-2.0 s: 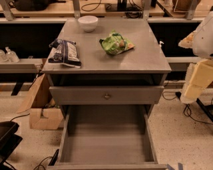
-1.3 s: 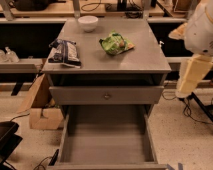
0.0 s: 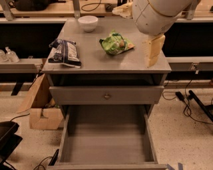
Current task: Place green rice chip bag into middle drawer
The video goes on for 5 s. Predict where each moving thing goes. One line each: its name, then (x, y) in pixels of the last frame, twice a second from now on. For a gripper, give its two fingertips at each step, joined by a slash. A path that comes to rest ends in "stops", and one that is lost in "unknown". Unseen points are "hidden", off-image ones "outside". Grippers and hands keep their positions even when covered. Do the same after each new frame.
green rice chip bag: (116, 44) (116, 44) (116, 44) (116, 44) (116, 44) (116, 43) (115, 42) (115, 42) (115, 42) (116, 45) (117, 52)
robot gripper: (112, 12)/(149, 66) (106, 12)/(141, 62) (103, 12)/(135, 53) (100, 14)/(129, 52) (97, 23)/(122, 55) (96, 30)/(120, 56) (100, 37)/(116, 53) (101, 38)/(115, 52) (101, 37)/(114, 51) (101, 38)/(115, 54) (102, 42)/(115, 62)

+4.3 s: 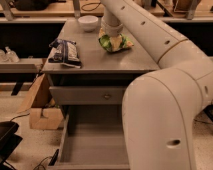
green rice chip bag: (115, 42) (117, 50) (118, 57) (121, 66) (125, 77) (127, 85) (122, 103) (117, 124) (119, 131) (120, 133) (120, 134)
robot gripper: (101, 37)/(114, 51) (101, 41)/(115, 59) (102, 45)/(115, 68) (104, 52)/(117, 77) (110, 61)/(122, 90) (113, 68)/(124, 98) (110, 86)/(119, 113) (108, 109)/(115, 132) (110, 119)/(116, 138) (112, 120)/(116, 138) (113, 121)/(116, 138)

